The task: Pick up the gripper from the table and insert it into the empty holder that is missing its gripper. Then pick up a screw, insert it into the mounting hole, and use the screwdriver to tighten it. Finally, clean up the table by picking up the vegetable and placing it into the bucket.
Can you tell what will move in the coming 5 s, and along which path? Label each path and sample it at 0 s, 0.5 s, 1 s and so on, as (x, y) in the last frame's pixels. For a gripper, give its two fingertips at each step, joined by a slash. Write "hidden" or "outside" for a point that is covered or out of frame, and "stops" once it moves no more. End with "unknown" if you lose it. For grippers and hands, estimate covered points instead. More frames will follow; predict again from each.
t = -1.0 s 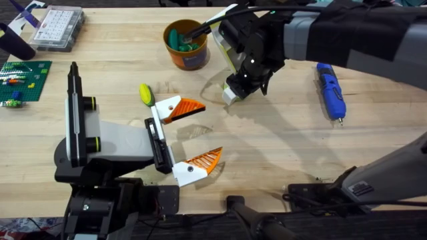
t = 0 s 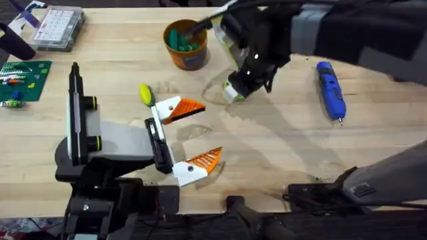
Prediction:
robot's right gripper: (235, 98)/(249, 87) (240, 78)/(257, 67) (265, 74)/(286, 61) (255, 79)/(274, 67) (229, 80)/(246, 70) (225, 80)/(239, 71) (223, 83)/(235, 74) (223, 84)/(236, 75) (226, 83)/(234, 77) (228, 85)/(236, 79) (227, 82)/(236, 76)

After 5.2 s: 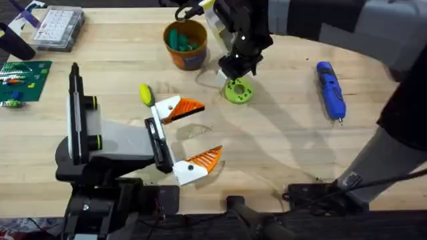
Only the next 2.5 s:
robot's right gripper: (228, 82)/(236, 76) (229, 85)/(234, 81) (232, 83)/(232, 83) (236, 79)/(236, 79) (234, 53)/(234, 53) (210, 44)/(210, 44)

